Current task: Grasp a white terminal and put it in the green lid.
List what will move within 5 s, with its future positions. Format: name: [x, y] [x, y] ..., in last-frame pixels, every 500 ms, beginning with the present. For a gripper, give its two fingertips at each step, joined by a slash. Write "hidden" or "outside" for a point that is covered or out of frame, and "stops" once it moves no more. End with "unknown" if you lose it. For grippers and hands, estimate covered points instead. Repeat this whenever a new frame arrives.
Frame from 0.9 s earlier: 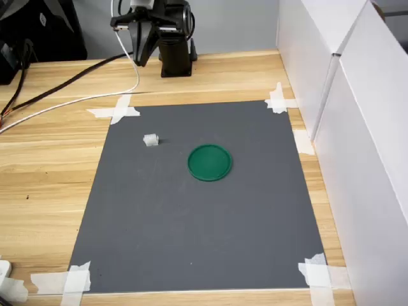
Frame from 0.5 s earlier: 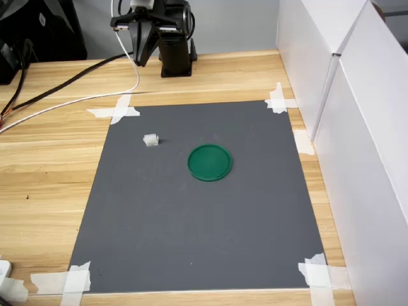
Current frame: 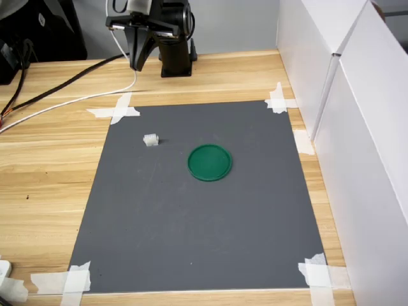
gripper: [134, 72]/[134, 72] [114, 73]/[114, 73] [130, 98]/[130, 98] [149, 106]/[149, 106] [151, 111]/[137, 120] [159, 100]/[129, 117] [162, 112]/[130, 127] [166, 122]/[136, 137] [168, 129]/[138, 145] [167, 132]/[143, 145] [160, 133]/[146, 140]

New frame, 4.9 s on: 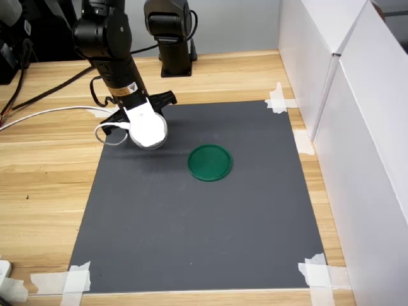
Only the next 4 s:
white terminal: hidden hidden [201, 135] [203, 148] [204, 155] [205, 159] stops
gripper: [162, 134]/[148, 141] [177, 117]/[162, 127] [204, 132]/[192, 142] [205, 145]/[195, 156] [207, 148]/[198, 160] [215, 145]/[194, 166] [193, 112]/[188, 114] [159, 48]/[159, 48] [134, 63]/[134, 63]

